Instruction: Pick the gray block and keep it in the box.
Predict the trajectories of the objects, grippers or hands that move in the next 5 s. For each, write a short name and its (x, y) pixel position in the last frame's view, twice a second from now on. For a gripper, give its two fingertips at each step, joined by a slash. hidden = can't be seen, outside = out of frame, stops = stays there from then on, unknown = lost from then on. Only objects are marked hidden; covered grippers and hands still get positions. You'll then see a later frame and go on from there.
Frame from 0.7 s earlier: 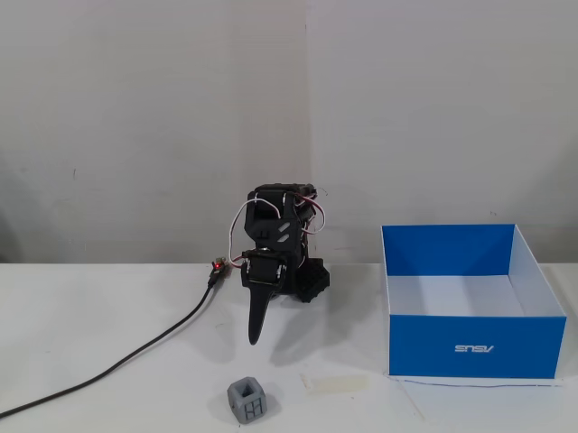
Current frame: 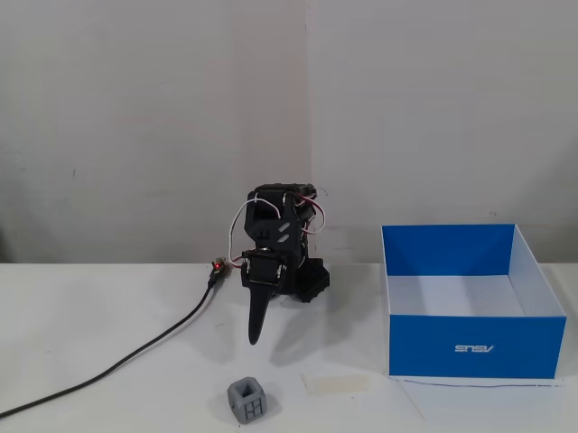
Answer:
gray block: (247, 401) (247, 401) (247, 401) (247, 401) (247, 401) (247, 401) (247, 401) (247, 401) (247, 401) (247, 391) (302, 355)
gripper: (258, 346)/(258, 346) (258, 346)/(258, 346) (267, 347)/(267, 347) (264, 339)/(264, 339) (264, 331)/(264, 332) (255, 349)/(263, 362) (253, 368)/(267, 396) (250, 386)/(262, 415) (249, 395)/(258, 417) (247, 397)/(253, 412) (300, 369)/(307, 381)

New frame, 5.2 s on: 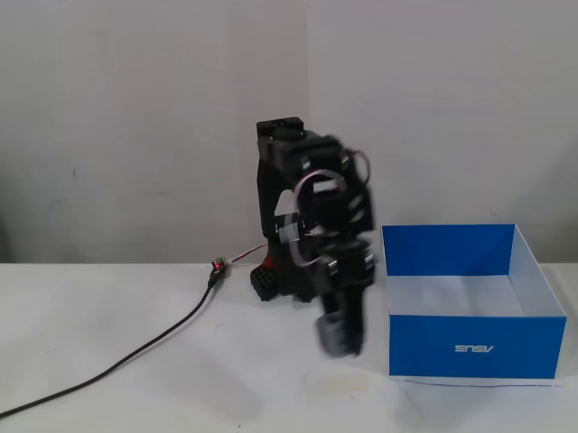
gray block: (337, 334) (413, 276) (467, 264) (480, 299) stops
gripper: (344, 344)/(354, 354) (447, 254)/(467, 254) (454, 252)/(489, 253) (434, 264)/(441, 265) (338, 325)/(338, 325) (260, 344)/(260, 344) (267, 343)/(267, 343) (275, 346)/(275, 346) (268, 347)/(268, 347) stops

